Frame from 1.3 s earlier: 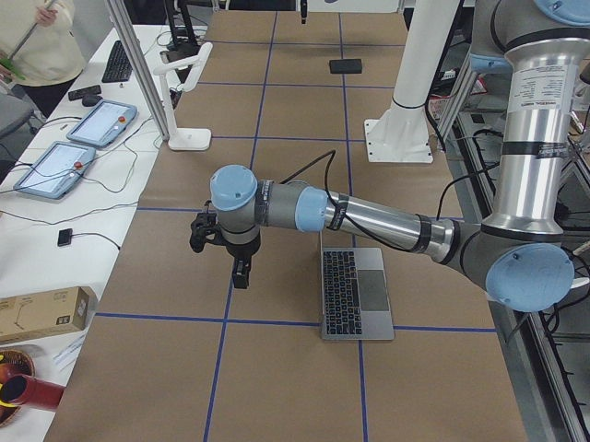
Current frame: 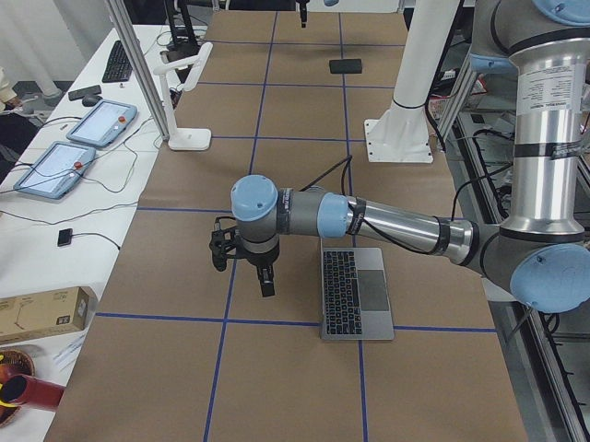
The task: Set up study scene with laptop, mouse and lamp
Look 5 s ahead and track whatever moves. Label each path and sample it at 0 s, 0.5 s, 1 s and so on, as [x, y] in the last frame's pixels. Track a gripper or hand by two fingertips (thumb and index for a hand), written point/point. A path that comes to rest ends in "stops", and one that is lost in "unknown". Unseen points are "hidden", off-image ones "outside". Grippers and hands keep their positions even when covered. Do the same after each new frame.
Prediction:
grey laptop: [356, 291] [356, 291] [356, 291] [356, 291] [356, 291] [356, 291] [356, 291] [356, 291] [354, 296] [349, 293] [338, 281]
person's hand: [14, 103]/[20, 107] [13, 106]/[18, 111] [12, 109]/[15, 114] [11, 111]/[14, 117] [11, 111]/[14, 116] [11, 111]/[14, 116] [11, 110]/[14, 116] [11, 111]/[14, 116] [11, 112]/[14, 117] [11, 112]/[14, 118] outside
robot's left gripper: [266, 291]/[263, 259] [301, 292]/[284, 263] [329, 280]/[302, 258] [335, 271]/[305, 255] [333, 265]/[304, 251] [333, 272]/[305, 258] [334, 274]/[305, 261] [335, 274]/[307, 261] [332, 270]/[311, 260] [320, 263]/[318, 261] [318, 244]/[316, 243]
robot's right gripper: [305, 28]/[304, 19] [307, 33]/[305, 25] [310, 34]/[308, 27] [313, 34]/[311, 28] stops

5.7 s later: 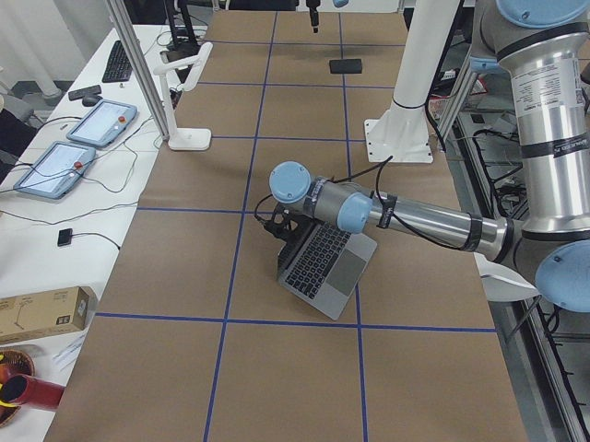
grey laptop: [324, 264] [306, 229] [288, 194] [279, 173] [273, 155] [264, 144] [255, 142] [249, 139] [247, 138] [245, 136] [242, 136]
robot's left gripper: [307, 215]/[305, 214] [286, 181]/[285, 180] [269, 147]/[268, 146] [262, 115]/[260, 114] [258, 98]/[257, 97] [247, 96]/[246, 96] [237, 97]/[235, 96] [229, 96]/[228, 96] [229, 96]/[228, 95] [226, 99]/[224, 98] [222, 100]/[221, 100]

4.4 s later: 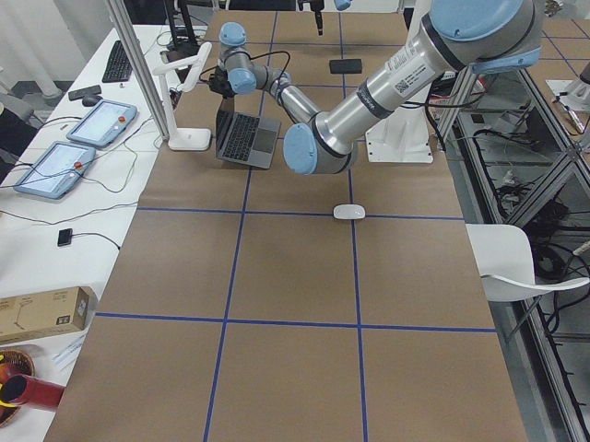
robot's left gripper: [226, 98]/[225, 98] [223, 100]/[222, 100] [222, 103]/[220, 102] [229, 108]/[221, 103] [246, 111]/[232, 101] [263, 127]/[248, 114] [261, 162]/[249, 145] [260, 212]/[253, 190] [267, 243]/[267, 218] [274, 250]/[276, 224] [278, 254]/[280, 227]
robot's right gripper: [322, 36]/[321, 29] [323, 36]/[321, 29] [322, 36]/[321, 29] [322, 36]/[321, 29] [322, 36]/[321, 30] [324, 36]/[322, 29] [325, 36]/[324, 30] [325, 36]/[325, 30] [327, 38]/[327, 33] [333, 45]/[333, 41] [341, 53]/[340, 50]

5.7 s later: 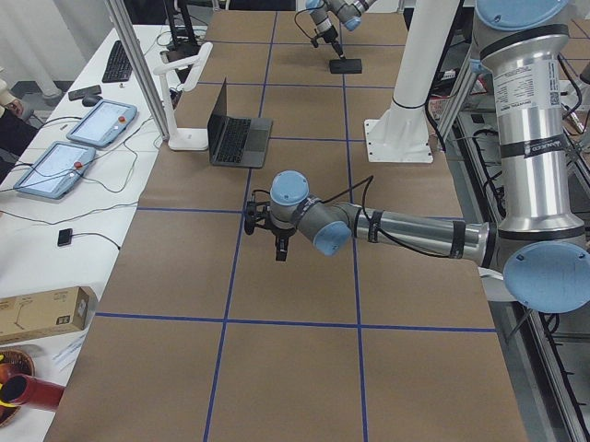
black mouse pad: [346, 66] [346, 66] [346, 67] [348, 70] [341, 68] [329, 63] [308, 63] [292, 66] [277, 68] [271, 75] [268, 85]
robot's right gripper: [346, 61]/[344, 58] [346, 65]/[344, 61] [345, 66]/[344, 63] [345, 66]/[345, 66] [339, 62]/[339, 62] [327, 54]/[327, 54] [311, 54]/[311, 54] [289, 56]/[289, 56] [276, 60]/[276, 60] [270, 62]/[270, 62] [265, 63]/[265, 63]

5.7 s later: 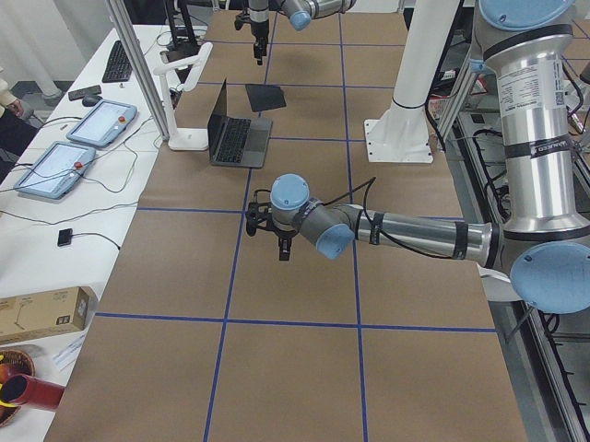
white computer mouse: hidden hidden hidden hidden [349, 212] [349, 212] [349, 212] [349, 212] [349, 211] [349, 209] [342, 189]
robot's left gripper: [284, 255]/[286, 227] [281, 253]/[280, 226] [286, 233]/[283, 208] [309, 215]/[305, 193] [327, 211]/[325, 192] [344, 214]/[342, 195] [351, 218]/[351, 201] [352, 224]/[352, 206] [351, 223]/[351, 207] [351, 219]/[351, 208] [344, 200]/[345, 188]
robot's right gripper: [262, 66]/[266, 58] [266, 67]/[270, 56] [279, 63]/[279, 51] [288, 51]/[285, 40] [293, 44]/[289, 34] stops

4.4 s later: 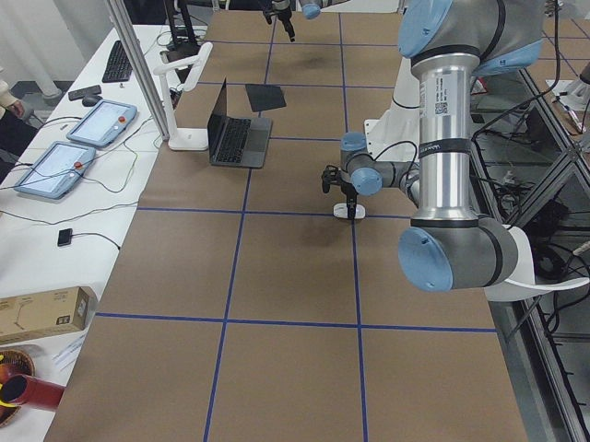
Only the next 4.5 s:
white computer mouse: [349, 211] [343, 191] [333, 169] [323, 147] [313, 127] [301, 113] [290, 98] [287, 94] stops
person's hand: [16, 110]/[20, 115] [16, 110]/[20, 115] [12, 101]/[15, 108] [8, 92]/[8, 101] [17, 86]/[17, 95] [60, 87]/[65, 92] [45, 91]/[49, 97] [35, 93]/[39, 99] [26, 93]/[30, 99] [17, 94]/[22, 99]
robot's left gripper: [351, 220]/[351, 209] [345, 203]/[346, 191] [329, 176]/[329, 163] [321, 147]/[321, 135] [313, 134]/[312, 123] [302, 119]/[301, 109] [291, 105]/[290, 95] [286, 97]/[284, 88] stops
robot's right gripper: [295, 42]/[290, 33] [294, 41]/[289, 32] [294, 35]/[289, 25] [301, 29]/[297, 20] [307, 28]/[302, 19] stops

